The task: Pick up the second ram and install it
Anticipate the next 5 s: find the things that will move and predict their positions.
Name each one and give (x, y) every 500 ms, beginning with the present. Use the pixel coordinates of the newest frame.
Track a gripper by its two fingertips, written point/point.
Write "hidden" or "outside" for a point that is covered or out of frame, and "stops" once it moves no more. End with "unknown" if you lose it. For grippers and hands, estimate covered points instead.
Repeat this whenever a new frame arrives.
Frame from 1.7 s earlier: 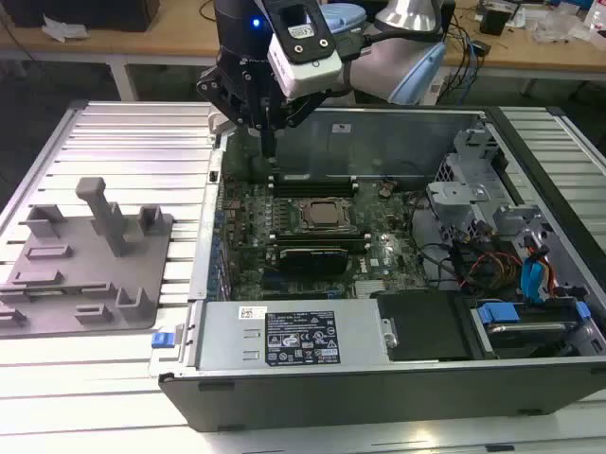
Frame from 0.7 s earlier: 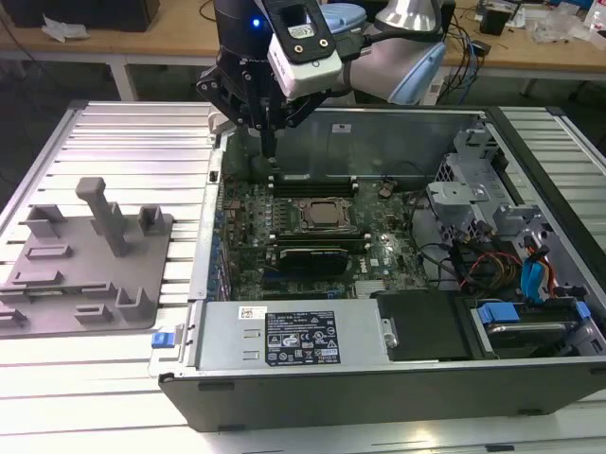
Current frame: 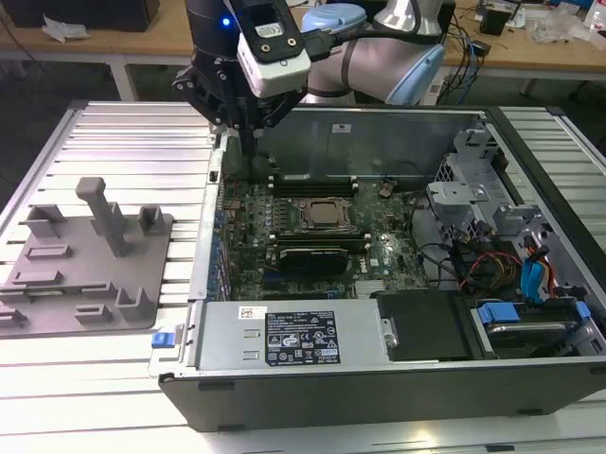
gripper: (250, 165)/(250, 165) (233, 165)/(233, 165) (224, 165)/(224, 165) (206, 165)/(206, 165) (183, 165)/(183, 165) (166, 165)/(166, 165) (152, 165)/(152, 165) (132, 166)/(132, 166) (118, 166)/(118, 166) (109, 166)/(109, 166) (92, 167)/(92, 167)

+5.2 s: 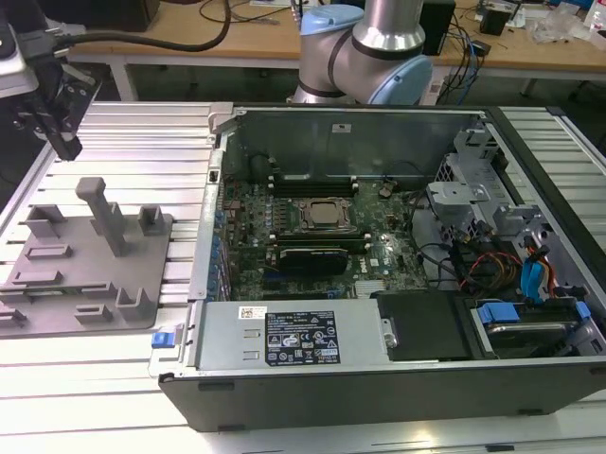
gripper: (82, 168)/(82, 168) (71, 170)/(71, 170) (57, 172)/(57, 172) (42, 177)/(42, 177) (34, 185)/(34, 185) (27, 192)/(27, 192) (24, 201)/(24, 201) (22, 213)/(22, 213) stops

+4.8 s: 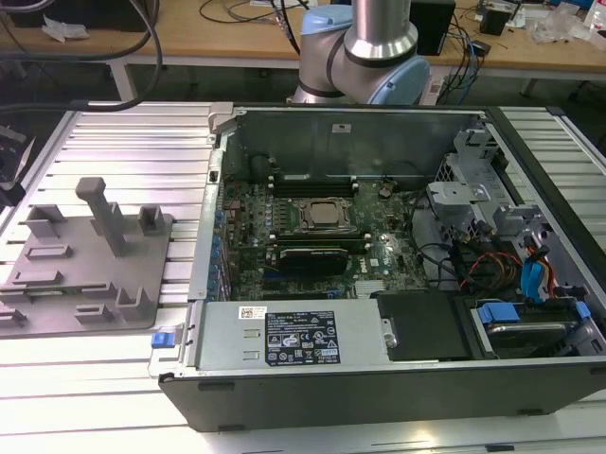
gripper: (23, 213)/(23, 213) (22, 214)/(22, 214) (22, 216)/(22, 216) (21, 217)/(21, 217) (21, 219)/(21, 219) (21, 220)/(21, 220) (20, 221)/(20, 221) (20, 224)/(20, 224) (20, 228)/(20, 228) (21, 231)/(21, 231) (22, 233)/(22, 233)

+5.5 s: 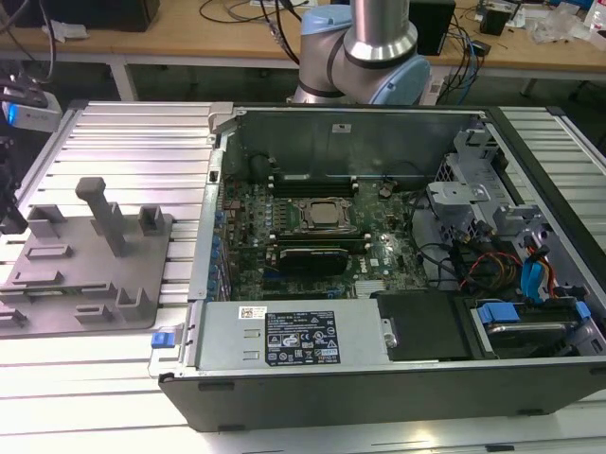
gripper: (24, 241)/(24, 241) (27, 247)/(27, 247) (29, 256)/(29, 256) (31, 269)/(31, 269) (37, 275)/(37, 275) (39, 281)/(39, 281) (42, 287)/(42, 287) (40, 289)/(40, 289) (42, 286)/(39, 292) (43, 284)/(39, 296) (49, 292)/(45, 304)

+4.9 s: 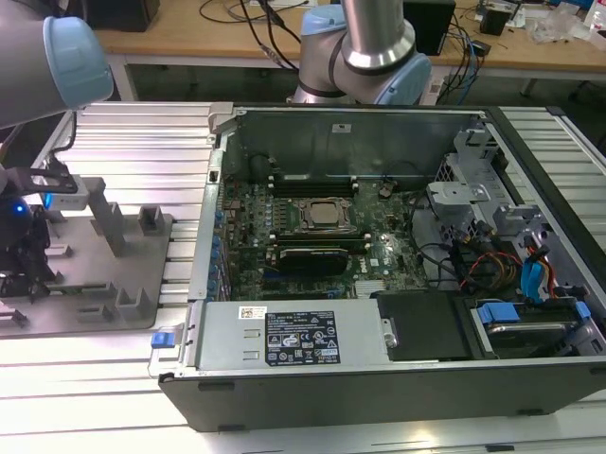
green RAM stick: (54, 291) (54, 291) (54, 291) (54, 291) (54, 291) (54, 291) (54, 291) (54, 289) (54, 288) (51, 285) (43, 272)
gripper: (48, 291)/(45, 303) (49, 293)/(46, 305) (49, 294)/(45, 306) (48, 294)/(45, 306) (47, 297)/(46, 303) (48, 297)/(46, 302) (48, 296)/(46, 302) (48, 297)/(46, 302) (47, 299)/(47, 299) (45, 296)/(45, 296) (38, 287)/(38, 287)

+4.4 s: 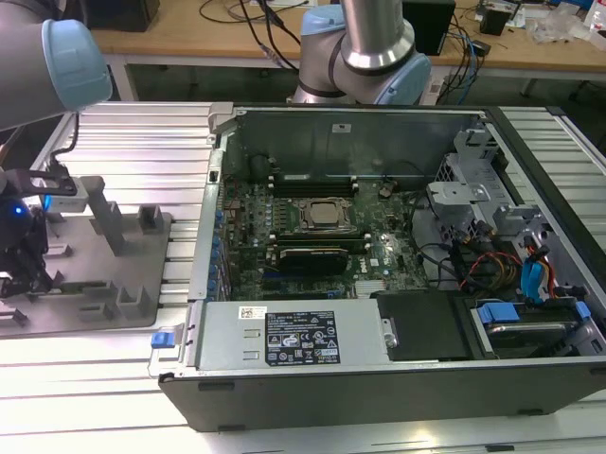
green RAM stick: (53, 288) (45, 275) (37, 262) (29, 249) (22, 234) (15, 220) (8, 205) (6, 193) (4, 181) (3, 158) (2, 139)
gripper: (46, 298)/(46, 298) (39, 289)/(39, 289) (30, 277)/(30, 277) (16, 259)/(16, 259) (4, 243)/(4, 243) outside outside outside outside outside outside

